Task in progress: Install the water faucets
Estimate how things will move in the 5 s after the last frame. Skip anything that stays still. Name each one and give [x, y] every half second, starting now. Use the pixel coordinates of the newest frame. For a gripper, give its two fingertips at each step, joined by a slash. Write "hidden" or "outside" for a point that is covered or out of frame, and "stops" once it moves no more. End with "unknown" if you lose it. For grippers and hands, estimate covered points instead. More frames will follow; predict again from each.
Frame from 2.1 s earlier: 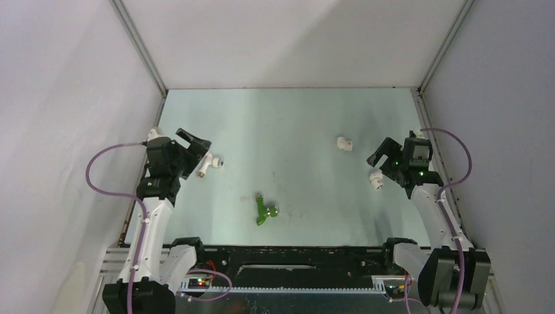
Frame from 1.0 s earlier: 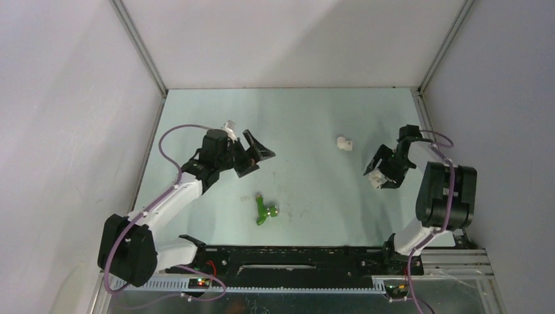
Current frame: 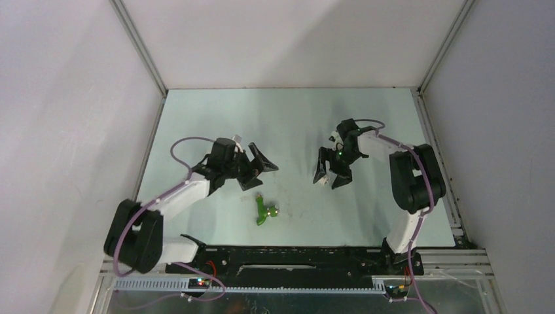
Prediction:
white pipe elbow fitting: [323, 179] [321, 174] [321, 176] [322, 178] [321, 180] [324, 182] [324, 183] [321, 180] [310, 174] [290, 164] [282, 169]
robot's left gripper: [263, 181]/[277, 168] [301, 159]/[312, 151] [319, 166]/[325, 161] [316, 169]/[319, 167] [313, 175]/[316, 174] [307, 181]/[318, 173] [319, 179]/[325, 174] [317, 176]/[322, 172] [298, 172]/[310, 165] [273, 171]/[283, 163] [276, 172]/[281, 168]
robot's right gripper: [315, 181]/[332, 187] [321, 178]/[331, 187] [325, 171]/[329, 177] [326, 173]/[329, 178] [326, 174]/[332, 183] [329, 178]/[335, 186] [326, 179]/[331, 186] [325, 180]/[326, 181] [321, 173]/[321, 173] [299, 164]/[299, 164] [289, 169]/[289, 169]

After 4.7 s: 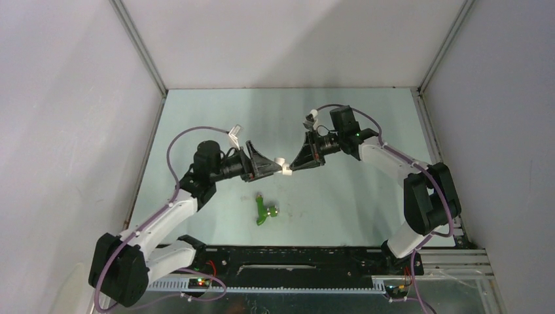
white pipe elbow fitting: [284, 167] [281, 170] [279, 173] [277, 175] [258, 192] [248, 212] [277, 206] [269, 193] [257, 193] [258, 190] [261, 189]
green faucet: [265, 210] [265, 210] [265, 210] [265, 210] [265, 210] [265, 210] [281, 194] [286, 187] stops
robot's left gripper: [273, 172]/[281, 167] [279, 171]/[282, 168] [281, 170]/[285, 167] [282, 169]/[284, 167] [254, 187]/[260, 184] [239, 215]/[246, 211] [276, 206]/[283, 203] [284, 185]/[290, 181] [254, 196]/[260, 192] [256, 190]/[261, 185] [262, 189]/[268, 184]
robot's right gripper: [292, 168]/[292, 168] [288, 169]/[288, 169] [287, 172]/[287, 172] [287, 171]/[288, 173] [291, 166]/[301, 175] [297, 171]/[312, 179] [312, 169]/[327, 178] [316, 167]/[332, 175] [300, 172]/[312, 181] [296, 178]/[306, 185] [292, 184]/[300, 190]

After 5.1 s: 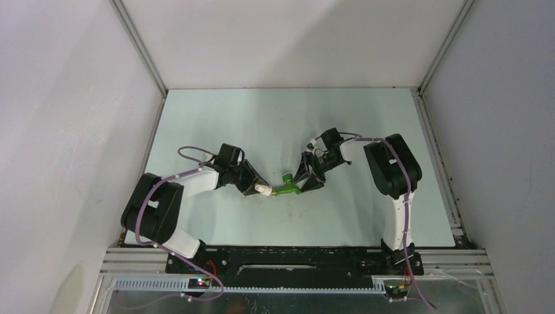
white pipe elbow fitting: [263, 189] [261, 189] [265, 192] [268, 192] [270, 191] [272, 189] [272, 188] [273, 187] [267, 169] [248, 147] [243, 138]
green faucet: [288, 186] [287, 186] [287, 186] [290, 184] [289, 186] [287, 188] [286, 189] [287, 189] [293, 174] [319, 136] [339, 119]
robot's left gripper: [262, 189]/[267, 184] [259, 189]/[265, 184] [264, 192]/[269, 186] [268, 192]/[273, 186] [270, 191]/[274, 186] [271, 189]/[276, 184] [272, 188]/[277, 183] [273, 188]/[278, 182] [268, 180]/[274, 175] [241, 138]/[247, 136] [243, 137]/[249, 138]
robot's right gripper: [292, 183]/[300, 190] [291, 183]/[300, 190] [291, 182]/[300, 188] [288, 182]/[291, 185] [286, 183]/[290, 188] [285, 187]/[287, 190] [284, 189]/[288, 193] [285, 190]/[288, 192] [289, 181]/[292, 183] [316, 131]/[320, 130] [337, 123]/[341, 122]

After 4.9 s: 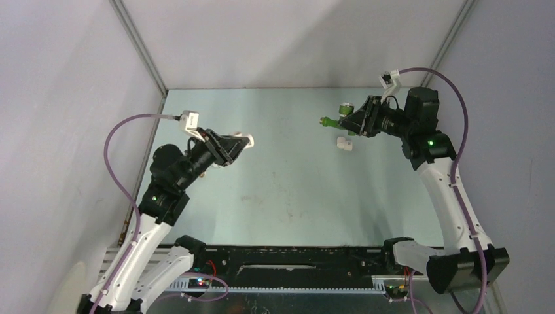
white pipe elbow fitting: [244, 141] [242, 123] [238, 128] [234, 132] [235, 133] [236, 132] [236, 132] [237, 133] [239, 133] [240, 130] [236, 125]
green faucet: [341, 120] [322, 118] [299, 118] [277, 121] [270, 124] [270, 123] [270, 124] [271, 126] [272, 129] [274, 133] [281, 120]
robot's left gripper: [241, 137]/[247, 138] [241, 118]/[243, 117] [237, 117]/[234, 118] [238, 127]/[235, 128] [239, 129]/[236, 129] [240, 129]/[237, 130] [240, 127]/[236, 128] [241, 129]/[238, 129] [246, 133]/[244, 133] [243, 126]/[241, 126] [240, 122]/[239, 121]
robot's right gripper: [338, 122]/[342, 122] [320, 120]/[322, 118] [290, 108]/[291, 105] [277, 124]/[278, 121] [271, 127]/[272, 124] [270, 125]/[271, 123] [270, 126]/[271, 123] [271, 129]/[272, 127] [269, 126]/[271, 124] [274, 134]/[275, 133] [281, 122]/[282, 120]

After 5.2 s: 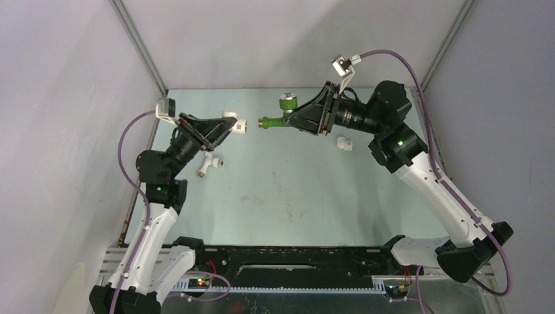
white pipe elbow fitting: [234, 123] [229, 120] [226, 120] [225, 120] [226, 120] [226, 120] [223, 119] [221, 118] [218, 117] [218, 118] [222, 122]
green faucet: [284, 115] [276, 112] [266, 111] [261, 112] [260, 112] [260, 113] [258, 113] [255, 112] [251, 109] [251, 112] [250, 116]
robot's left gripper: [237, 118]/[235, 117] [230, 114]/[226, 112] [228, 116]/[223, 114] [229, 116]/[224, 114] [230, 116]/[226, 114] [230, 117]/[226, 114] [227, 115]/[223, 113] [225, 114]/[221, 112] [222, 113]/[218, 111] [222, 114]/[218, 111] [223, 118]/[219, 114]
robot's right gripper: [284, 118]/[285, 115] [275, 110]/[277, 107] [265, 113]/[267, 110] [261, 115]/[262, 112] [260, 116]/[261, 113] [259, 116]/[261, 114] [257, 115]/[258, 114] [254, 114]/[255, 112] [251, 112]/[252, 111] [250, 114]/[251, 114] [249, 116]/[251, 116]

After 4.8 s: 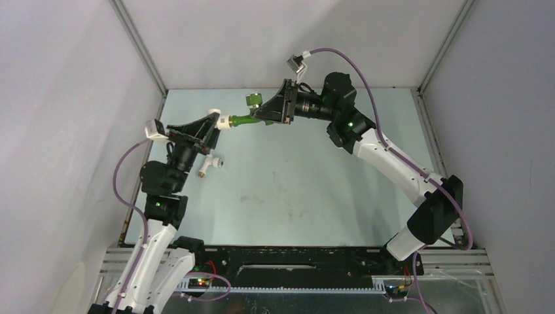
white pipe elbow fitting: [219, 121] [227, 125] [233, 130] [233, 132] [234, 132] [236, 132] [241, 137] [250, 164] [267, 184] [283, 200] [285, 206]
green faucet: [251, 114] [247, 121] [247, 126] [268, 115] [258, 122] [254, 125] [264, 118] [292, 122] [303, 125] [307, 126] [313, 129]
robot's left gripper: [223, 117]/[219, 113] [229, 122]/[226, 118] [232, 127]/[230, 123] [232, 129]/[229, 124] [233, 128]/[231, 123] [234, 128]/[232, 123] [239, 130]/[236, 125] [249, 158]/[250, 153] [255, 179]/[257, 174] [252, 188]/[260, 175] [269, 191]/[281, 183]
robot's right gripper: [250, 116]/[251, 116] [246, 123]/[247, 123] [247, 124]/[248, 125] [267, 115]/[269, 114] [257, 124]/[259, 123] [255, 123]/[258, 121] [258, 116]/[261, 114] [295, 119]/[299, 119] [302, 124]/[306, 124] [308, 123]/[312, 123] [317, 127]/[320, 128]

